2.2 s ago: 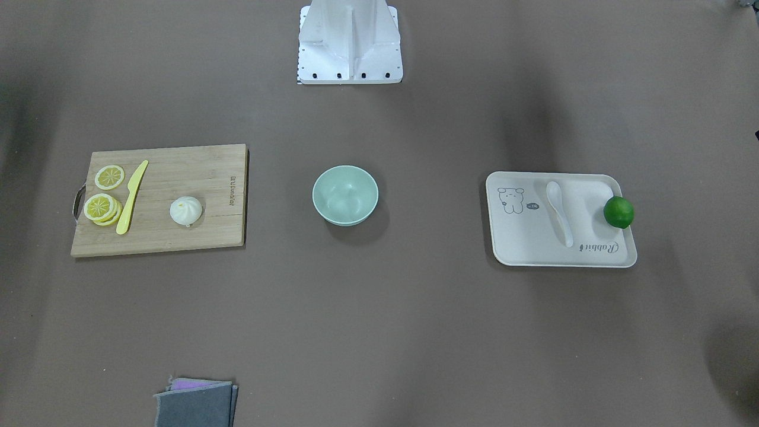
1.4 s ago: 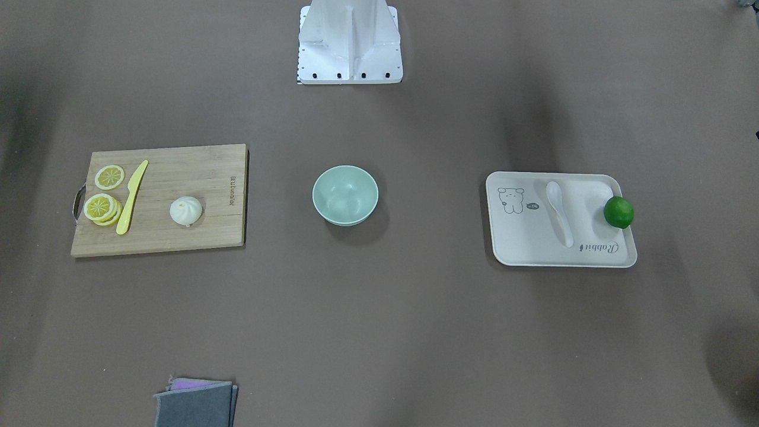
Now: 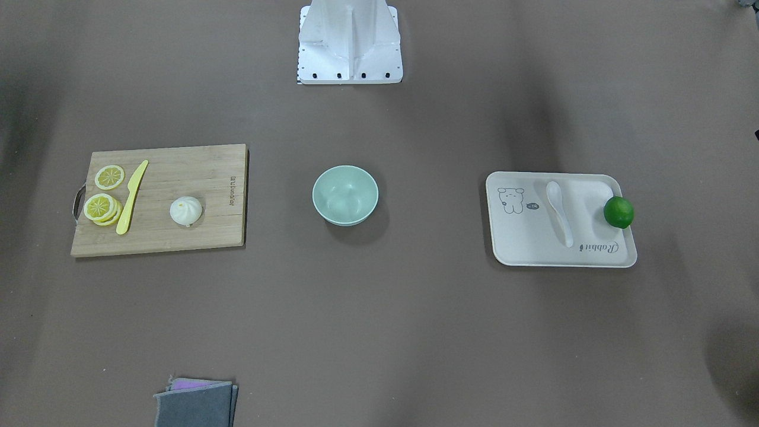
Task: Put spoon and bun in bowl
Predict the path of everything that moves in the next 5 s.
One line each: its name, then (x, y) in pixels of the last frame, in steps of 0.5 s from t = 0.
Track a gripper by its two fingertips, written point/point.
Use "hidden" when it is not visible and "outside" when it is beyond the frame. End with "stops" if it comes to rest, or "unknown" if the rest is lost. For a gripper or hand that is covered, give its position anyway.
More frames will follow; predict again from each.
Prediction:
white spoon: (559, 211) (559, 211) (559, 211) (559, 211) (559, 211) (559, 211) (559, 211) (559, 211) (539, 211) (499, 211) (458, 211)
robot's left gripper: outside/(754, 139) outside/(754, 138) outside/(754, 138) outside/(736, 149) (697, 174)/(661, 176) (623, 199)/(588, 204) (596, 218)/(563, 222) (574, 221)/(547, 224) (561, 223)/(553, 223) (545, 224)/(539, 224) (464, 222)/(457, 222)
robot's right gripper: outside outside outside outside outside (50, 185)/(7, 200) (120, 179)/(79, 191) (162, 180)/(122, 192) (176, 181)/(136, 192) (182, 182)/(143, 193) (195, 189)/(156, 200)

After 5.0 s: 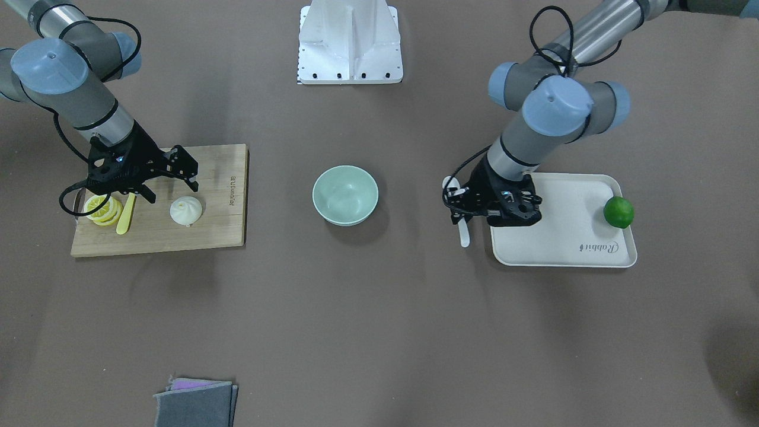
white spoon: (458, 211) (425, 211) (392, 210) (359, 210) (354, 209) (350, 208) (350, 208) (350, 208) (352, 207) stops
white steamed bun: (186, 211) (187, 211) (189, 211) (190, 211) (249, 195) (313, 178) (325, 179) (337, 181) (340, 186) (334, 195) (333, 197)
robot's left gripper: (463, 222)/(456, 222) (400, 214)/(393, 214) (371, 213)/(363, 213) (367, 212)/(344, 212) (417, 203)/(376, 202) (556, 194)/(518, 187) (597, 192)/(559, 186) (598, 189)/(560, 183) (598, 190)/(560, 183) (607, 189)/(570, 184) (680, 186)/(640, 178)
robot's right gripper: (195, 189)/(156, 200) (200, 205)/(161, 215) (198, 208)/(175, 214) (194, 210)/(188, 211) (229, 207)/(223, 208) (313, 179)/(308, 180) (350, 160)/(346, 161) (350, 175)/(345, 175) (352, 178)/(327, 181) (354, 169)/(314, 174) (274, 164)/(231, 171)

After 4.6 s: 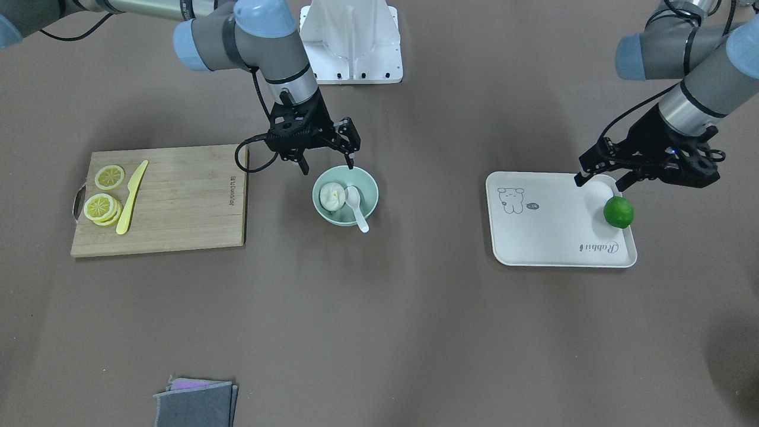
robot's left gripper: (612, 189)/(575, 184) (697, 184)/(656, 175) outside/(738, 162) outside outside outside outside stops
robot's right gripper: (351, 168)/(309, 173) (248, 164)/(204, 171) (91, 157)/(41, 169) outside outside outside outside stops

